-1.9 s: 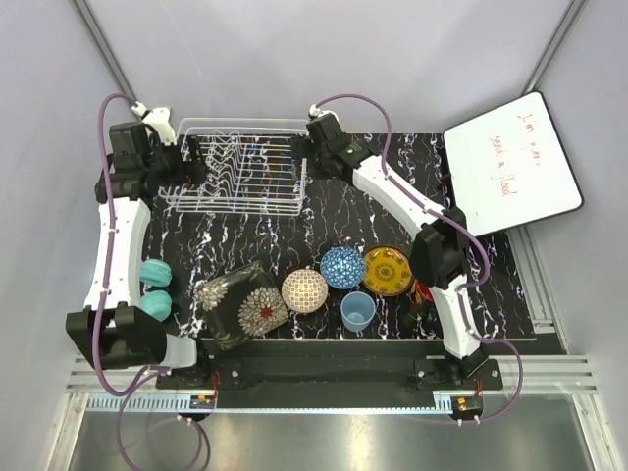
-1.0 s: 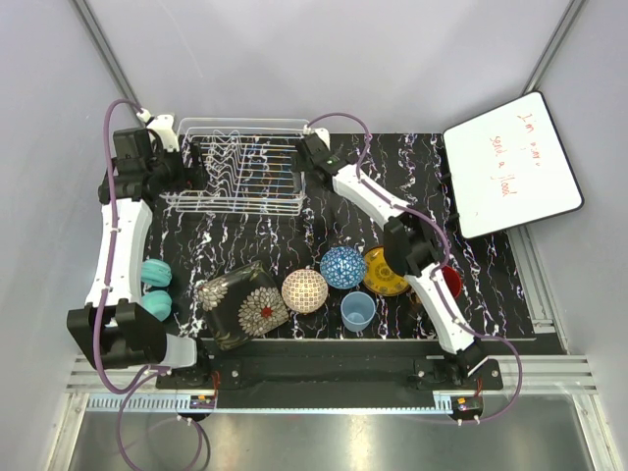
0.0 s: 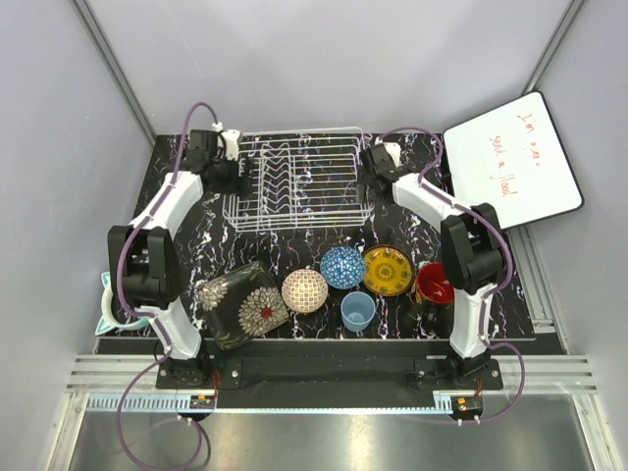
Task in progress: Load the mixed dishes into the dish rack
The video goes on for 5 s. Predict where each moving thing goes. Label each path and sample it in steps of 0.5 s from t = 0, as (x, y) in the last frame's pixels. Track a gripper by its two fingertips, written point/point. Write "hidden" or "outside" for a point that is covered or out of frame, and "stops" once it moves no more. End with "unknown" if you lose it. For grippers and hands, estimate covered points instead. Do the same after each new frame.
white wire dish rack: (299, 180) (312, 183) (318, 185) stops
blue patterned bowl: (342, 267) (342, 267) (342, 267) (342, 267) (342, 267) (342, 267) (342, 267) (341, 262) (343, 248) (329, 222) (311, 209)
robot's left gripper: (223, 187)/(250, 191) (228, 187)/(255, 192) (241, 191)/(266, 196) (240, 185)/(266, 189) (198, 166)/(229, 175) (194, 214)/(228, 222) (200, 214)/(233, 224) (203, 212)/(235, 222) (210, 200)/(242, 210) (258, 183)/(277, 190) (275, 201)/(294, 209)
robot's right gripper: (367, 199)/(398, 201) (388, 205)/(418, 212) (390, 215)/(420, 224) (386, 197)/(416, 206) (364, 195)/(387, 196) (369, 251)/(389, 252) (361, 260)/(380, 260) (360, 264)/(364, 264) (365, 254)/(366, 254) (346, 206)/(347, 206) (329, 213)/(330, 212)

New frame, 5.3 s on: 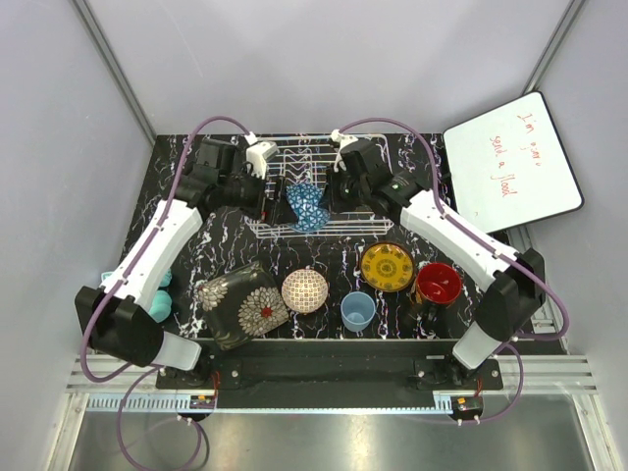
blue patterned bowl: (305, 207) (298, 209) (293, 211) (287, 194) hidden hidden hidden hidden (267, 179) stops
robot's left gripper: (275, 210)/(297, 219) (284, 203)/(290, 206) (282, 209)/(284, 210) (275, 192)/(277, 193) (248, 163)/(252, 164) (247, 157)/(249, 159) (251, 165)/(253, 166) (259, 171)/(261, 173) (243, 166)/(265, 182) (189, 150)/(229, 159) (158, 205)/(197, 211)
robot's right gripper: (321, 205)/(322, 205) (315, 208)/(316, 208) (310, 205)/(311, 205) (299, 201)/(330, 195) (343, 202)/(377, 202) (373, 207)/(406, 211) (355, 232)/(385, 230) (355, 235)/(385, 232) (348, 242)/(379, 236) (302, 268)/(328, 252) (286, 309)/(307, 288)

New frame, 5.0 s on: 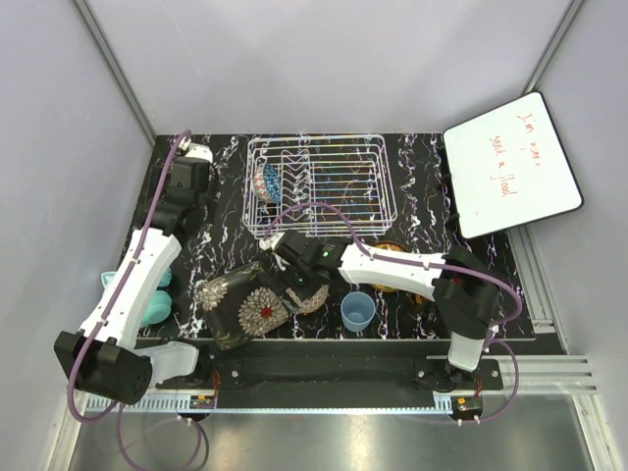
beige patterned bowl: (305, 291) (305, 291) (307, 283) (296, 211) (284, 160) (274, 179) (265, 196) stops
robot's right gripper: (287, 308)/(308, 288) (291, 313)/(307, 295) (294, 294)/(294, 294) (275, 256)/(275, 256) (269, 152)/(269, 152) (263, 171)/(263, 171) (263, 186)/(263, 187) (262, 192)/(262, 192) (261, 188)/(264, 194) (259, 184)/(266, 193) (258, 173)/(265, 181)

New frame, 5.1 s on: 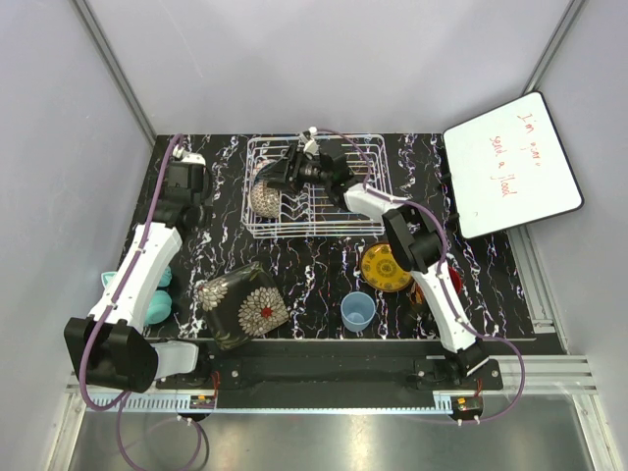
blue patterned bowl: (268, 178) (268, 178) (268, 178) (268, 178) (268, 179) (271, 179) (273, 169) (275, 151) (276, 158) (276, 164) (278, 167)
robot's left gripper: (156, 214)/(194, 218) (157, 215)/(195, 219) (165, 215)/(200, 219) (165, 213)/(200, 217) (176, 212)/(209, 217) (199, 205)/(231, 212) (205, 208)/(236, 217) (204, 210)/(235, 219) (204, 210)/(235, 220) (206, 206)/(237, 216) (214, 200)/(244, 211)
robot's right gripper: (260, 175)/(267, 184) (268, 156)/(276, 164) (267, 160)/(279, 170) (258, 155)/(270, 165) (261, 164)/(273, 174) (260, 162)/(265, 167) (263, 164)/(263, 164) (272, 144)/(272, 144) (275, 154)/(275, 154) (270, 161)/(271, 162) (271, 152)/(279, 161)

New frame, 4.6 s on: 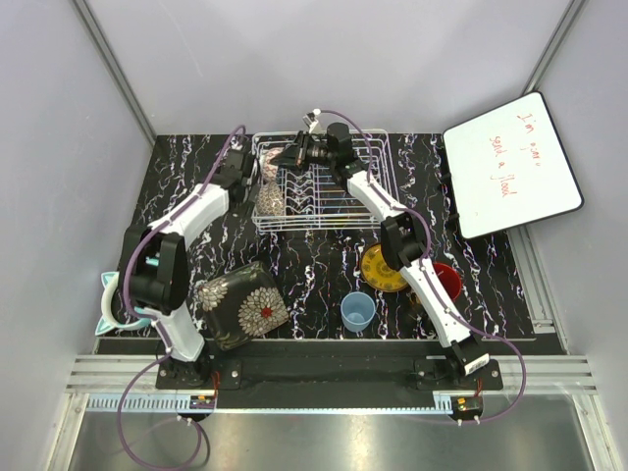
beige patterned bowl: (270, 199) (274, 199) (277, 199) (277, 199) (277, 199) (274, 193) (273, 187) (274, 185) (276, 186) (280, 192) (281, 192)
robot's left gripper: (207, 204)/(238, 214) (214, 200)/(244, 211) (208, 200)/(238, 211) (200, 204)/(232, 212) (188, 210)/(221, 217) (183, 217)/(216, 223) (184, 221)/(217, 227) (184, 222)/(217, 229) (180, 219)/(213, 226) (190, 212)/(222, 219) (224, 194)/(254, 202)
robot's right gripper: (270, 161)/(271, 162) (271, 152)/(279, 160) (287, 156)/(300, 163) (285, 194)/(297, 200) (268, 183)/(277, 192) (261, 166)/(269, 176) (262, 161)/(272, 171) (266, 151)/(276, 162) (286, 170)/(301, 180) (300, 168)/(319, 175) (351, 167)/(380, 173)

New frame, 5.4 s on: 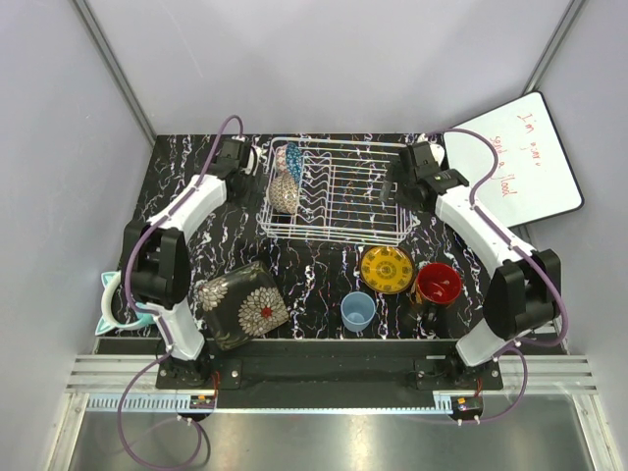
white wire dish rack: (338, 191) (338, 191) (339, 188) (336, 187) (323, 185) (314, 184) stops
blue patterned bowl: (289, 162) (290, 162) (290, 162) (286, 161) (274, 158) (265, 157) stops
beige patterned bowl: (284, 193) (284, 193) (286, 194) (283, 193) (270, 190) (261, 188) stops
yellow patterned plate: (387, 269) (387, 269) (387, 269) (387, 269) (387, 269) (387, 269) (387, 269) (385, 268) (377, 267) (367, 266) (365, 267)
robot's left gripper: (225, 200)/(254, 208) (229, 198)/(258, 206) (230, 212)/(258, 220) (209, 207)/(239, 212) (209, 203)/(239, 208) (212, 197)/(241, 202) (269, 199)/(295, 213) (297, 208)/(318, 228) (297, 208)/(317, 229) (287, 221)/(304, 244) (297, 225)/(310, 250)
robot's right gripper: (386, 197)/(418, 208) (396, 199)/(427, 210) (383, 180)/(412, 191) (378, 180)/(407, 190) (353, 182)/(381, 190) (371, 182)/(399, 191) (404, 214)/(433, 229) (396, 250)/(422, 268) (386, 247)/(402, 261) (380, 252)/(393, 264) (382, 266)/(390, 274)

